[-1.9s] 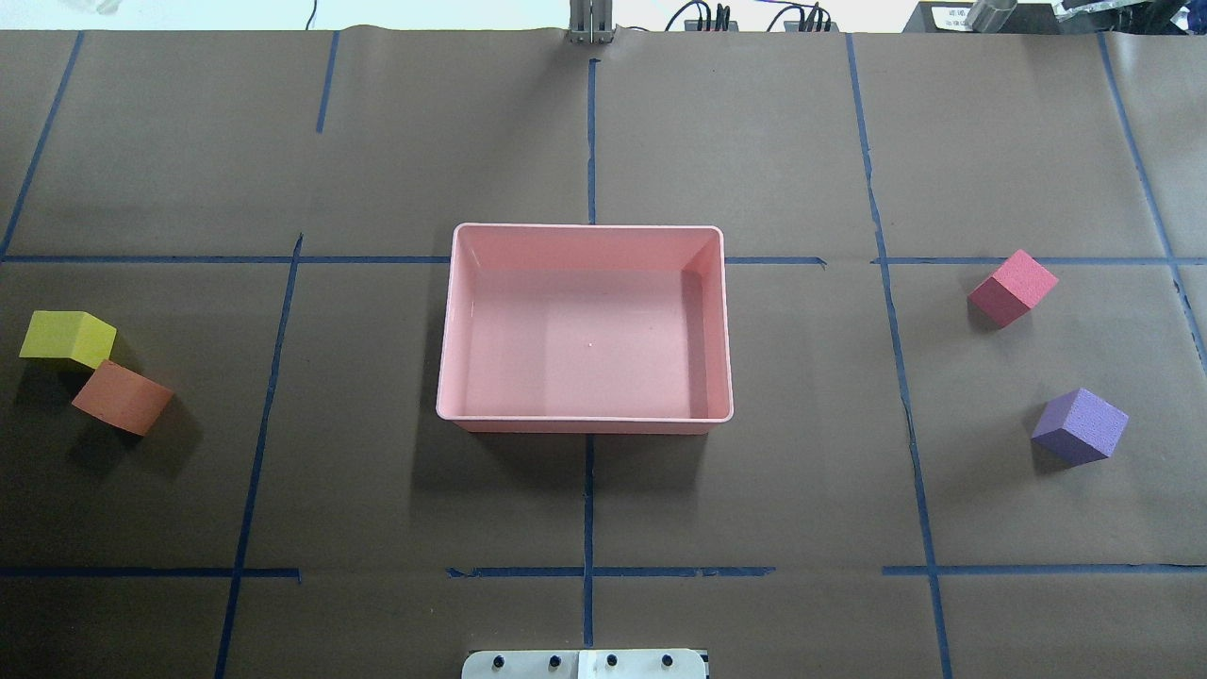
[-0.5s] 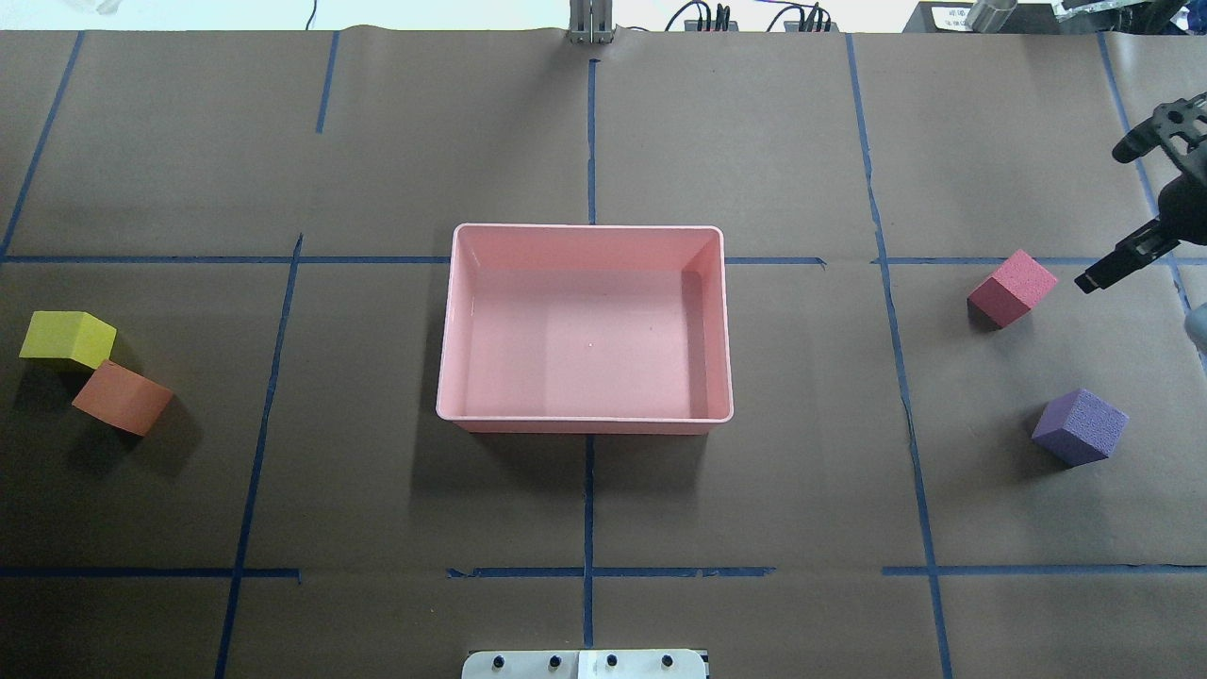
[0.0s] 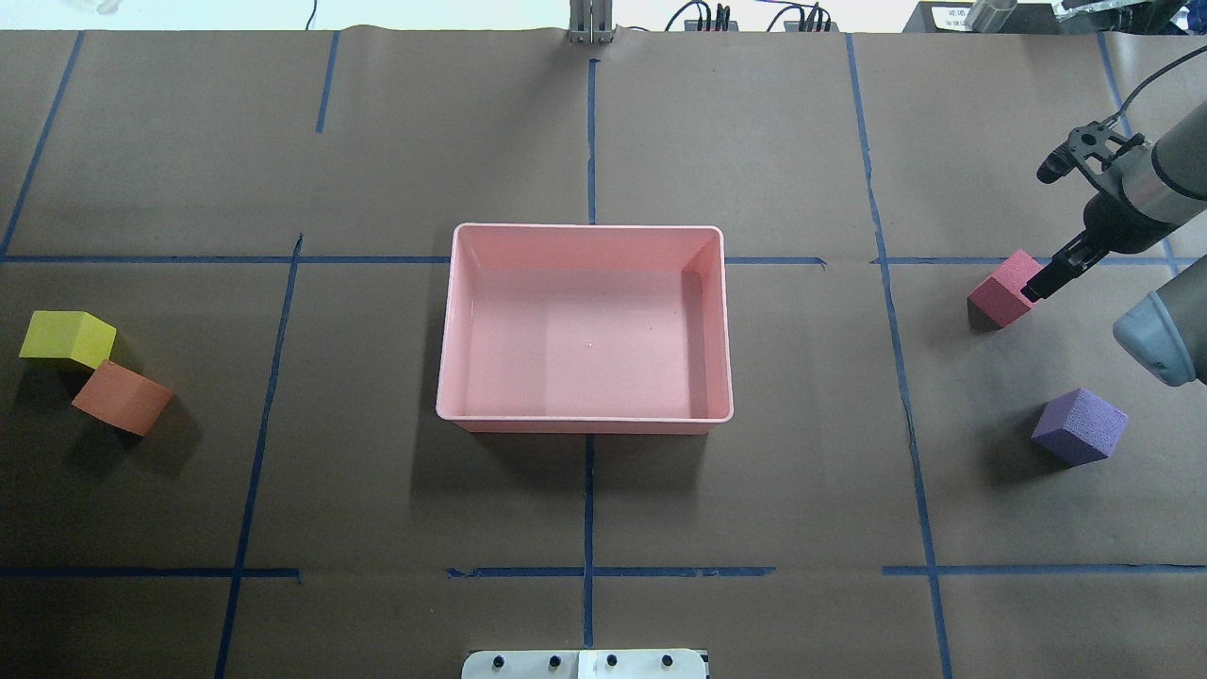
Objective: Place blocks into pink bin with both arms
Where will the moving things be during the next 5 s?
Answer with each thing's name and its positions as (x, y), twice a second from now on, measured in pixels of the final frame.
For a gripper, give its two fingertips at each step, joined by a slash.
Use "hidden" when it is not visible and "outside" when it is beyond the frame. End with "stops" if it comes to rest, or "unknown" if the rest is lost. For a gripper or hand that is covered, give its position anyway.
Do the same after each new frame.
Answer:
red block: (1013, 287) (1011, 287) (997, 277) (944, 261) (816, 296) (687, 330) (615, 367) (602, 389) stops
robot's left gripper: outside outside outside outside outside outside outside outside outside/(57, 324) (27, 343)/(91, 343) (38, 347)/(89, 348)
robot's right gripper: (1028, 295)/(1073, 258) (1004, 313)/(1046, 277) (997, 307)/(1027, 281) (955, 269)/(990, 252) (821, 258)/(866, 261) (662, 308)/(711, 320) (578, 361)/(634, 376) (604, 336)/(683, 349) (681, 289)/(761, 294) (704, 287)/(784, 291) (713, 292)/(792, 296)

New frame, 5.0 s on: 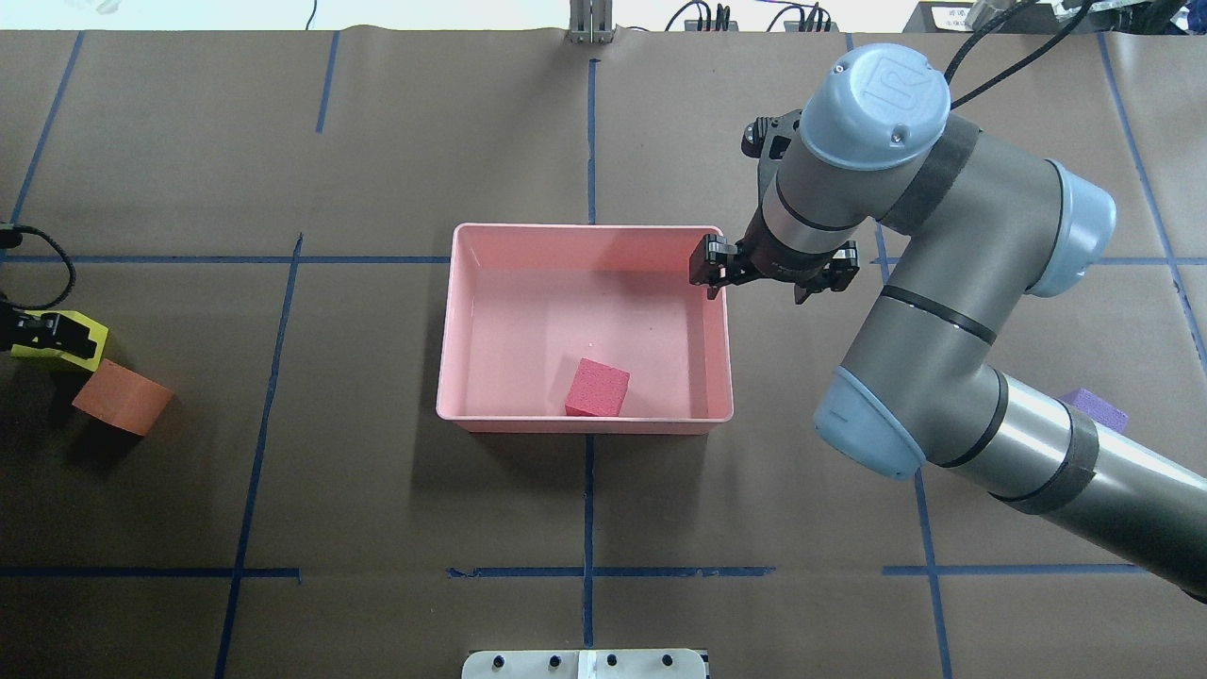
yellow block: (60, 339) (118, 299) (176, 258) (234, 217) (458, 290) (539, 348) (553, 353) stops
purple block: (1079, 426) (1079, 426) (1079, 426) (1079, 426) (1079, 426) (1079, 426) (1078, 426) (1076, 426) (1074, 426) (1059, 419) (1026, 403)
robot's left gripper: (37, 347)/(90, 348) (69, 323)/(111, 325) (142, 255)/(181, 257) (268, 223)/(310, 220) (447, 291)/(495, 288) (498, 334)/(570, 328) (497, 340)/(576, 334) (497, 341)/(575, 336) (496, 342)/(575, 336) (495, 342)/(574, 337) (466, 343)/(544, 347)
robot's right gripper: (713, 292)/(792, 295) (713, 291)/(792, 294) (754, 287)/(833, 283) (877, 294)/(955, 277) (1004, 298)/(1076, 269) (1077, 346)/(1135, 306) (1108, 392)/(1153, 346) (1092, 438)/(1127, 386) (1082, 459)/(1114, 409) (1064, 452)/(1088, 416) (1018, 427)/(1048, 402)

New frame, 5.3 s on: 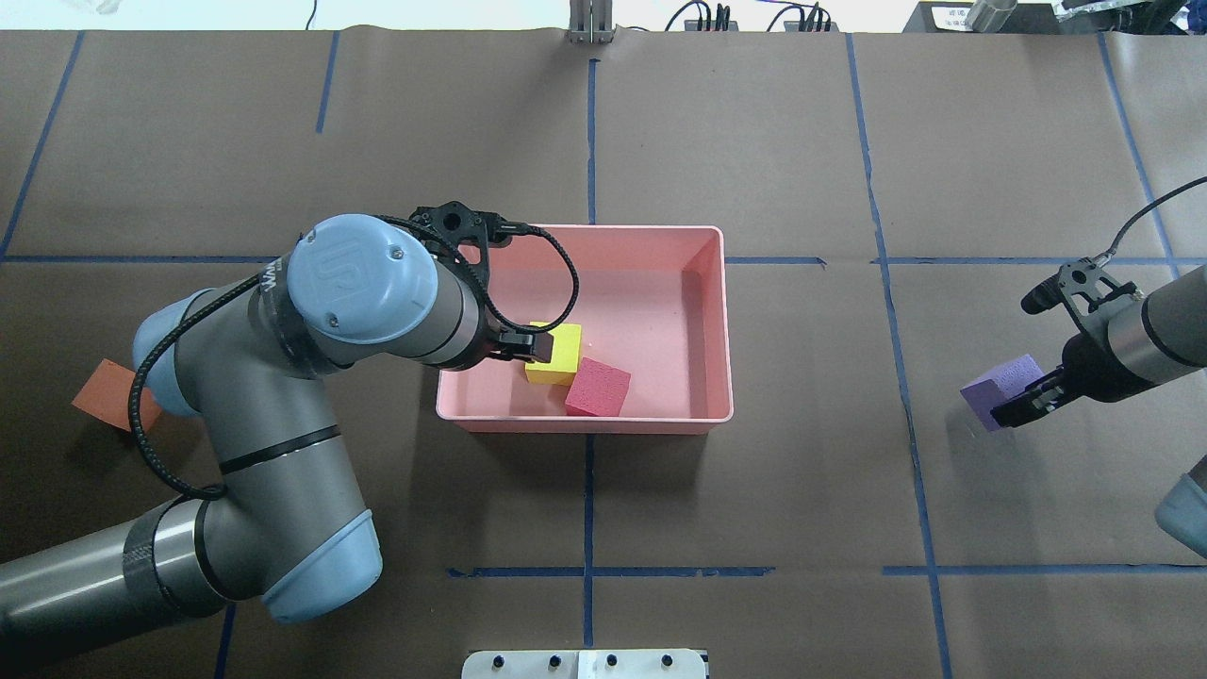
purple block: (1005, 392) (836, 331) (720, 323) (662, 331) (675, 314) (681, 306) stops
robot's left gripper: (418, 328)/(492, 345) (292, 281)/(358, 315) (155, 284)/(214, 327) (95, 324)/(153, 364) (75, 348)/(134, 380) (92, 369)/(150, 399) (90, 371)/(149, 401) (89, 371)/(148, 401) (87, 372)/(146, 401) (89, 376)/(148, 405) (93, 383)/(149, 409)
robot's right gripper: (957, 397)/(994, 382) (818, 336)/(865, 337) (683, 324)/(737, 333) (616, 324)/(696, 341) (634, 331)/(715, 349) (645, 335)/(726, 353) (647, 335)/(728, 353) (653, 337)/(734, 354) stops

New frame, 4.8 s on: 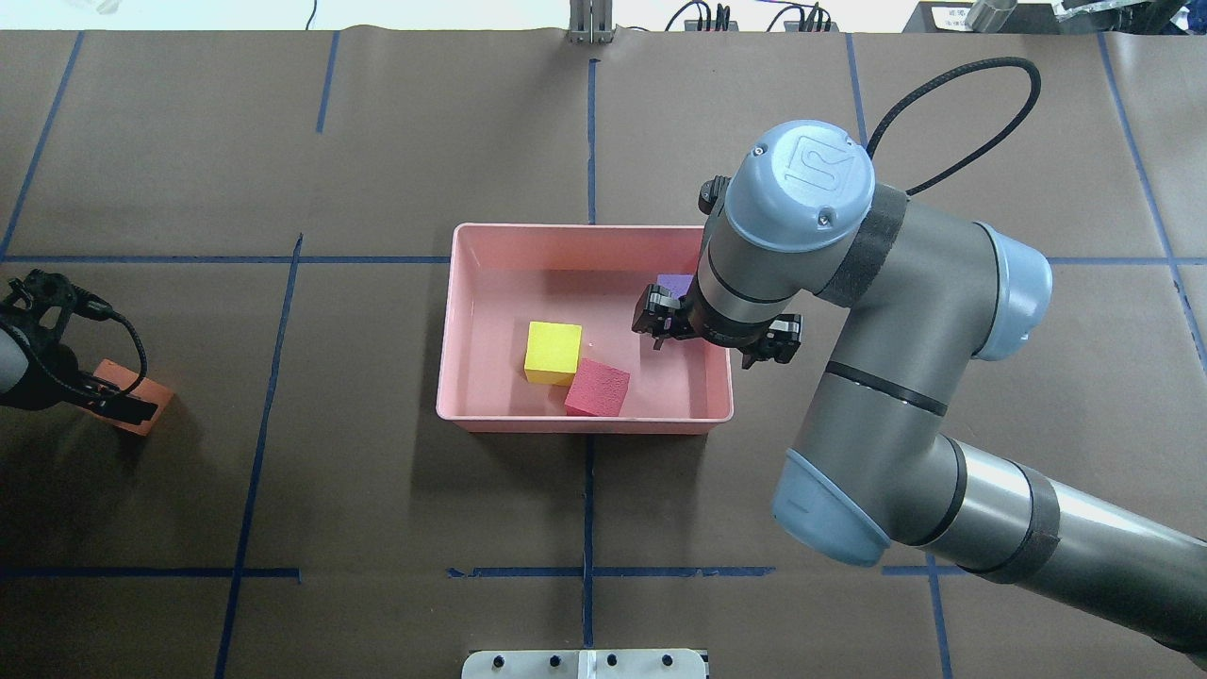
orange block: (126, 398) (124, 394) (133, 384) (251, 307) (411, 318) (485, 376) (494, 385) stops
robot's left gripper: (91, 381)/(150, 408) (108, 386)/(147, 404) (136, 360)/(173, 376) (251, 291)/(298, 304) (411, 315)/(462, 320) (434, 315)/(519, 325) (300, 270)/(381, 301) (62, 196)/(141, 234) outside outside outside
robot's right gripper: (661, 342)/(741, 359) (659, 341)/(740, 358) (684, 315)/(768, 327) (794, 257)/(876, 256) (950, 237)/(1027, 220) (1040, 246)/(1114, 221) (1178, 270)/outside outside outside stops

